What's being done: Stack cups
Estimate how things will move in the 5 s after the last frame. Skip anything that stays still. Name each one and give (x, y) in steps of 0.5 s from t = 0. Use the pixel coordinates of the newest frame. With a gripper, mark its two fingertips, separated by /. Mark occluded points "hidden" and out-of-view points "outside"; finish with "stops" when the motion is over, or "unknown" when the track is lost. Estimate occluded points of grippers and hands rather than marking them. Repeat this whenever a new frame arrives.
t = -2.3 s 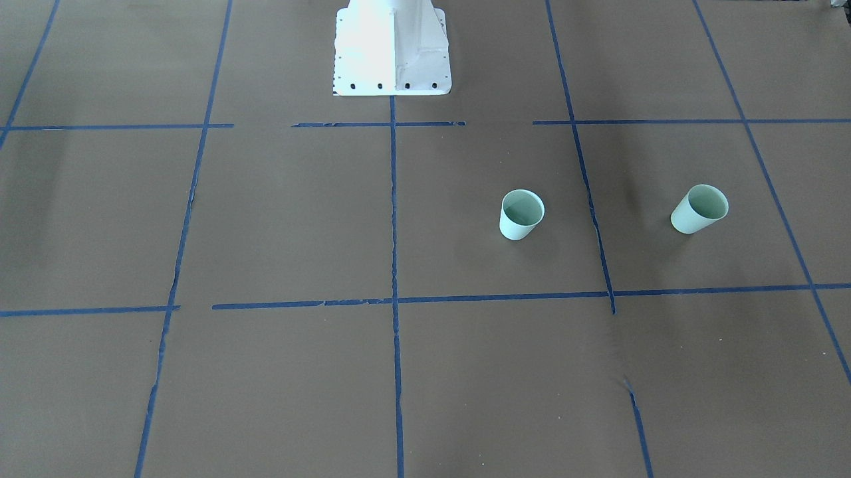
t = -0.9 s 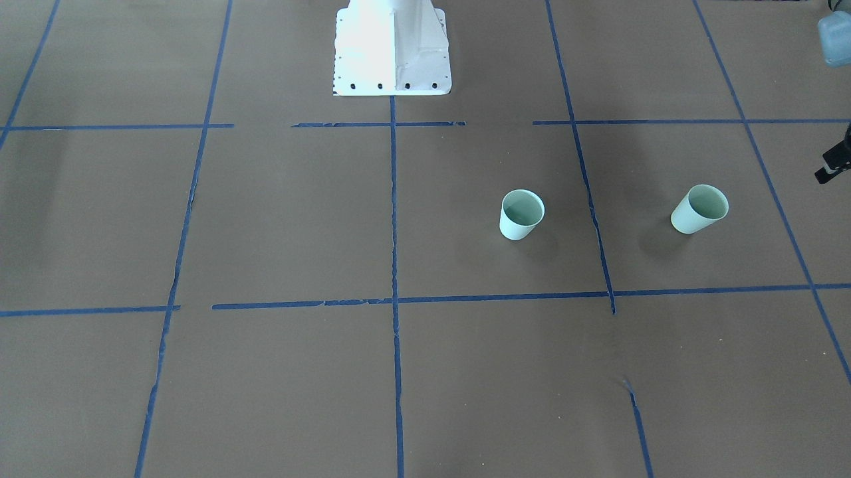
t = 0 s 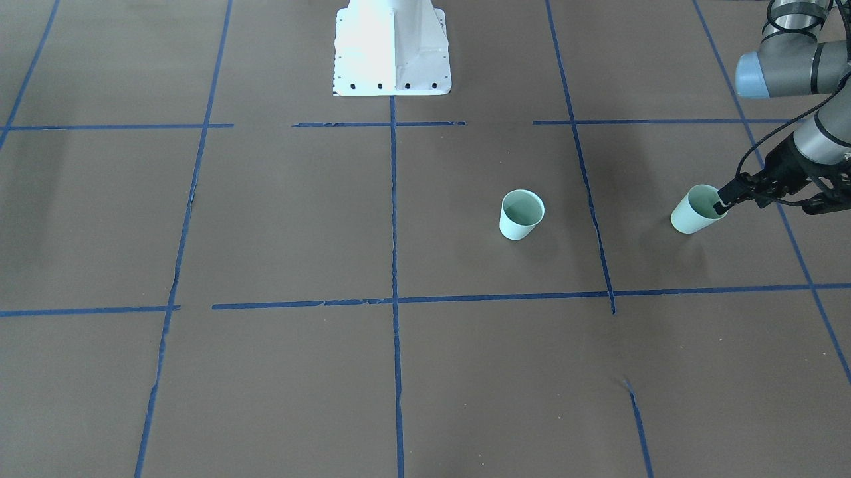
mint green cup: (699, 208) (699, 208) (699, 208) (699, 208) (698, 203) (680, 194) (642, 188) (604, 182) (570, 184) (540, 193) (532, 195)
robot's left gripper: (756, 207)/(717, 212) (745, 207)/(706, 212) (741, 203)/(702, 208) (732, 200)/(694, 204) (711, 204)/(704, 205) (716, 177)/(714, 177) (728, 159)/(727, 159) (654, 164)/(652, 164) (571, 186)/(570, 187) (551, 190)/(550, 191) (543, 190)/(542, 191)

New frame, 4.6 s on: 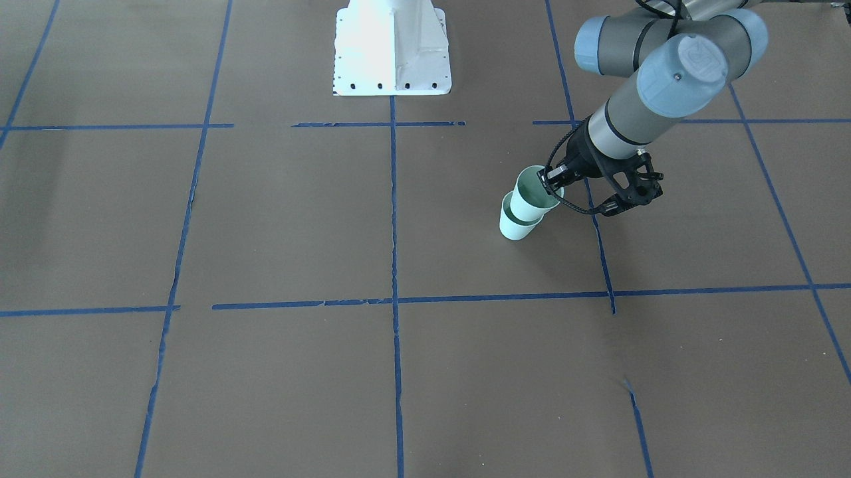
mint green cup: (536, 194) (531, 195) (525, 205) stops
robot's left gripper: (549, 190)/(548, 191) (543, 190)/(542, 191) (550, 189)/(537, 193) (604, 185)/(559, 194) (741, 210)/(687, 206) outside outside outside stops

